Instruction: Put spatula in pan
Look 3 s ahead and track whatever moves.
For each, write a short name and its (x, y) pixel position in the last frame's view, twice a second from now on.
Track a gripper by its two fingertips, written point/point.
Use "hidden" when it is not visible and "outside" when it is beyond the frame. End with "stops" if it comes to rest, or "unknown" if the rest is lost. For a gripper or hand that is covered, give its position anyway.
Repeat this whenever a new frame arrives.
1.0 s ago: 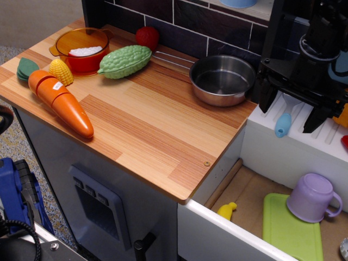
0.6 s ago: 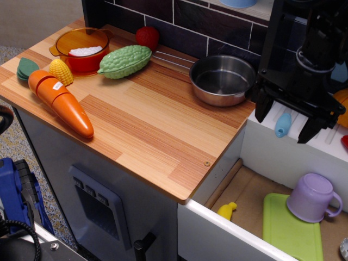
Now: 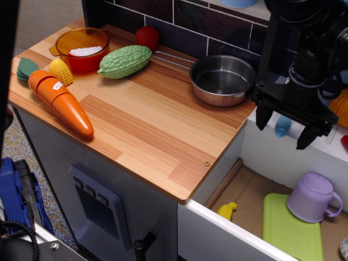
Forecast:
spatula with blue handle: (288, 109) (287, 110) (283, 116) (278, 121) (265, 110) (238, 84) (213, 86)
black robot gripper: (260, 129)/(299, 149) (261, 125)/(294, 140) (259, 134)/(288, 145) (257, 143)/(283, 150) (247, 134)/(270, 139) (222, 108)/(245, 113) (197, 111)/(219, 115)

